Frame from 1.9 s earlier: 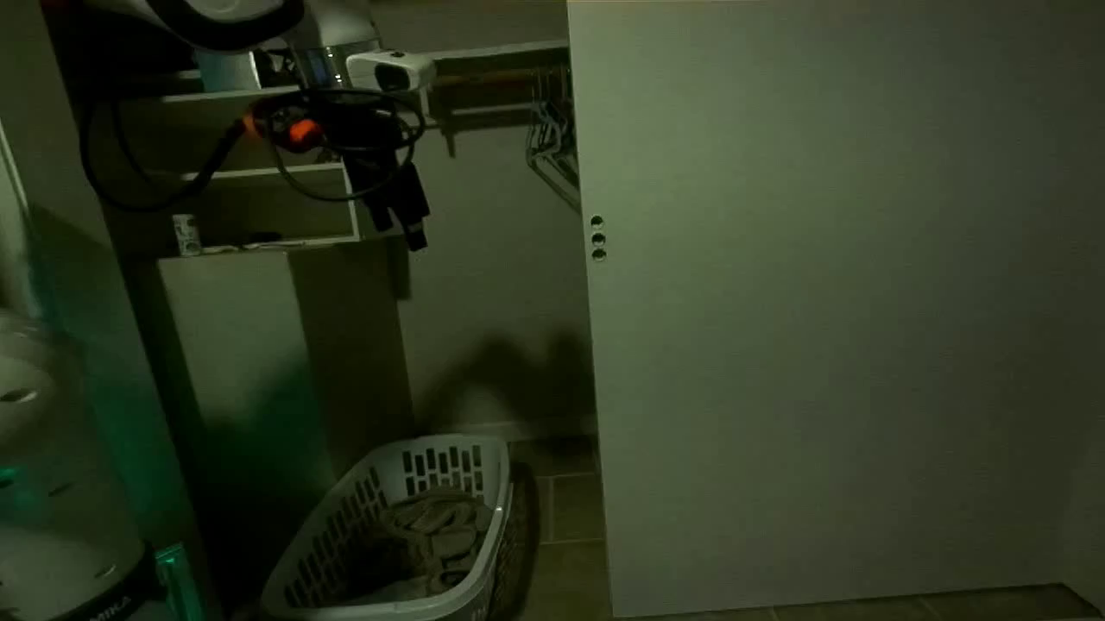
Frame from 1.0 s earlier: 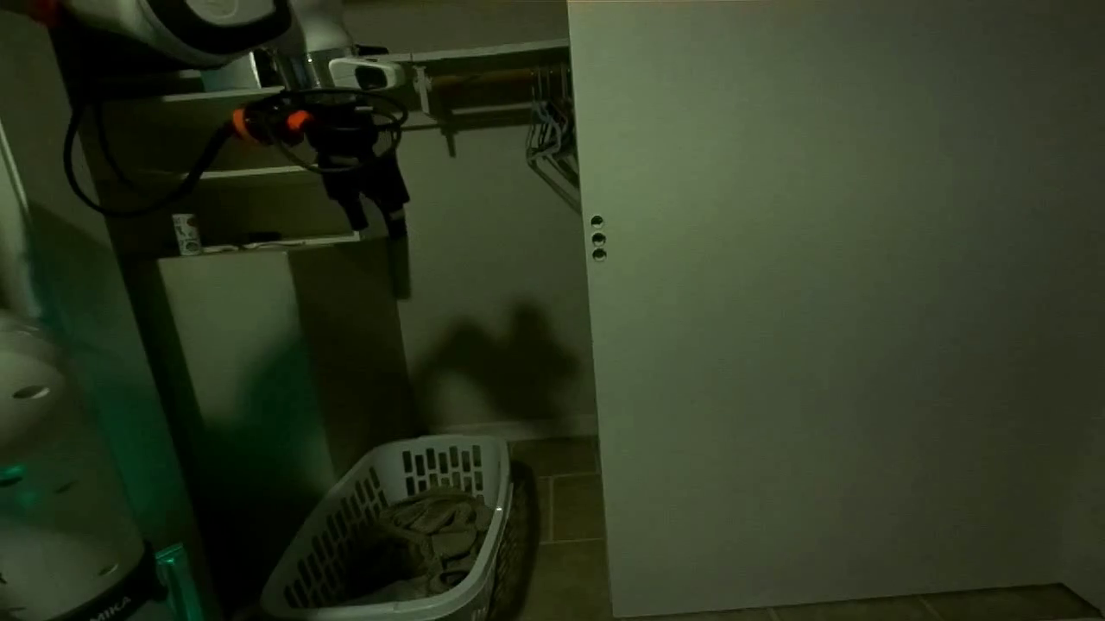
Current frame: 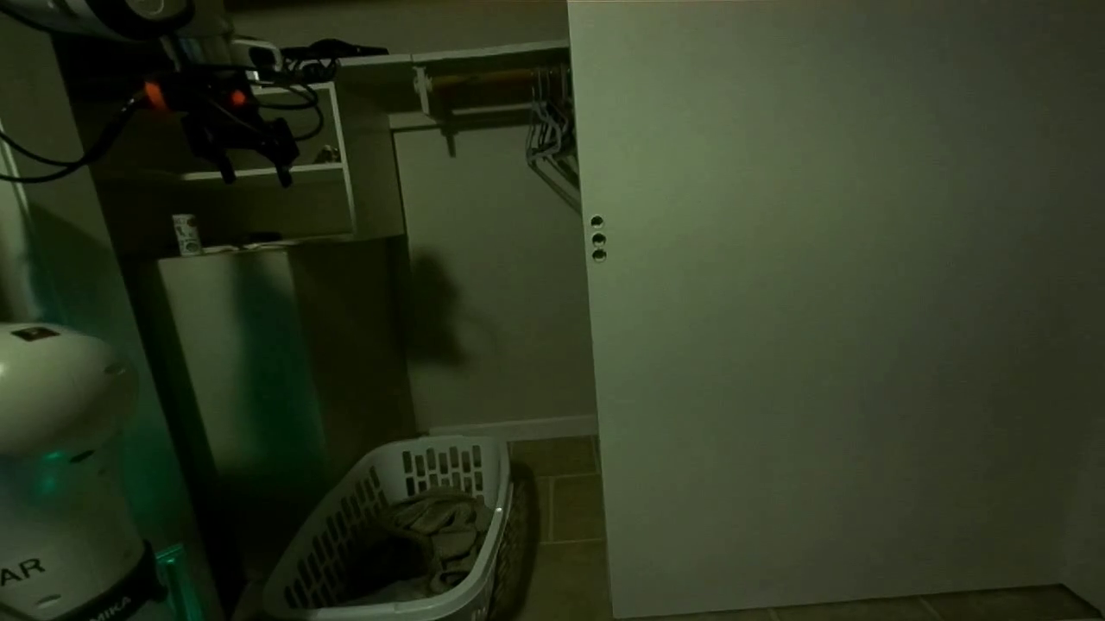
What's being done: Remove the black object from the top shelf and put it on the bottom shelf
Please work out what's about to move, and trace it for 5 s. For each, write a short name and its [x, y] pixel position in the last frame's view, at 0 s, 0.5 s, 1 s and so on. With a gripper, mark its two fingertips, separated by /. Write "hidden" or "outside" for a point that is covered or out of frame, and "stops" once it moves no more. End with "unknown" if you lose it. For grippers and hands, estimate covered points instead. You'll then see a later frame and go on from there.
gripper: [289, 184]/[237, 181] [290, 185]/[238, 182] [287, 178]/[234, 176] [278, 146]/[226, 146] [285, 137]/[237, 135] [283, 138]/[237, 136] [283, 137]/[236, 134] [281, 140]/[235, 137] [288, 136]/[245, 130] [311, 148]/[273, 140] [310, 146]/[272, 137]

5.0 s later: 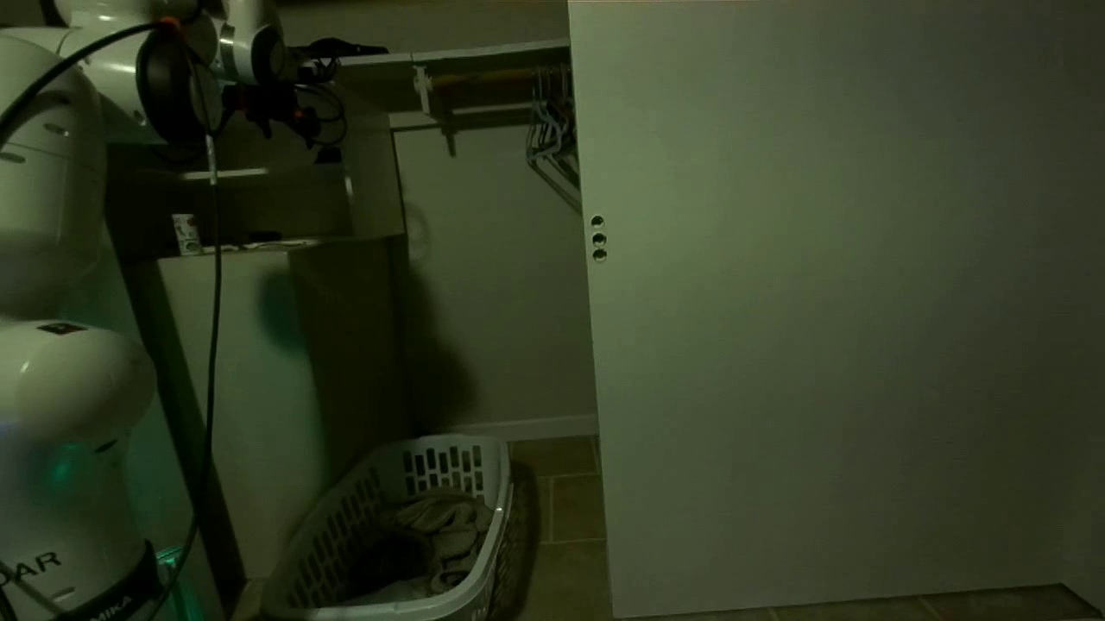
small black object: [328, 155] [328, 155] [328, 155] [328, 155] [328, 155] [328, 155] [328, 155] [323, 154] [317, 151] [310, 149] [305, 157]
gripper: [310, 146]/[272, 137] [311, 147]/[273, 138] [314, 151]/[278, 142] [325, 151]/[290, 141] [331, 155]/[298, 145] [327, 156]/[311, 151] [323, 156]/[322, 155] [318, 148]/[317, 148] [312, 139]/[312, 139] [304, 148]/[304, 148] [297, 161]/[296, 160]

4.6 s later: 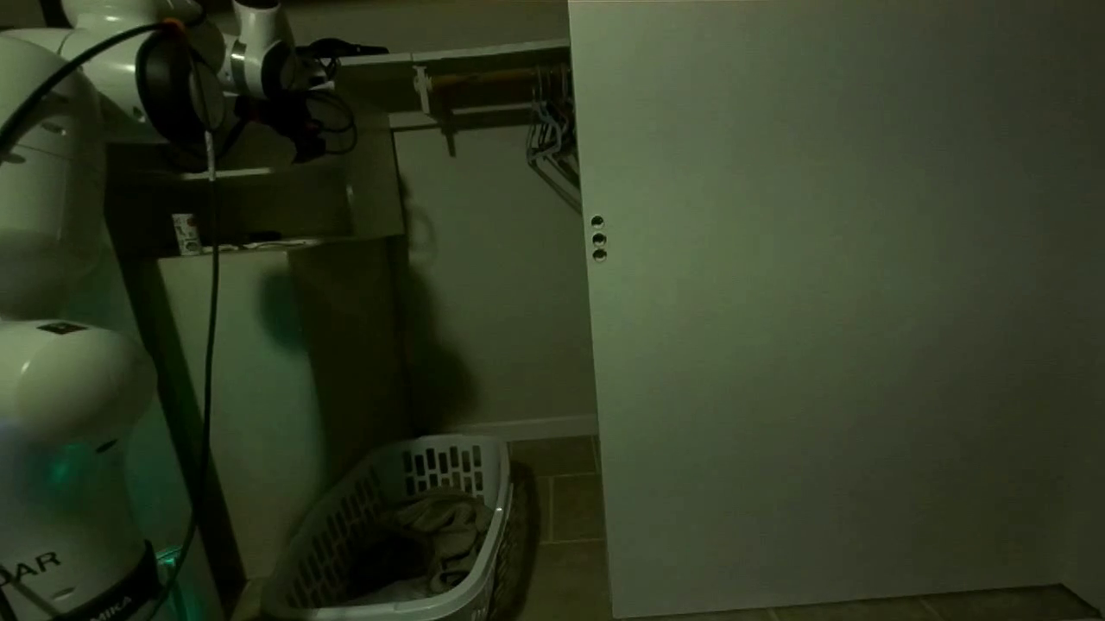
small black object: [309, 148] [304, 159] [298, 170] [295, 181] [311, 195] [330, 204] [338, 209] [340, 213] [342, 219] stops
gripper: [302, 149]/[302, 149] [295, 163]/[295, 163] [288, 170]/[288, 170] [285, 184]/[285, 183] [306, 200]/[306, 200] [328, 210]/[327, 210] [333, 210]/[333, 210] [334, 212]/[334, 212] [338, 218]/[338, 218] [345, 220]/[332, 216] [347, 218]/[318, 210]

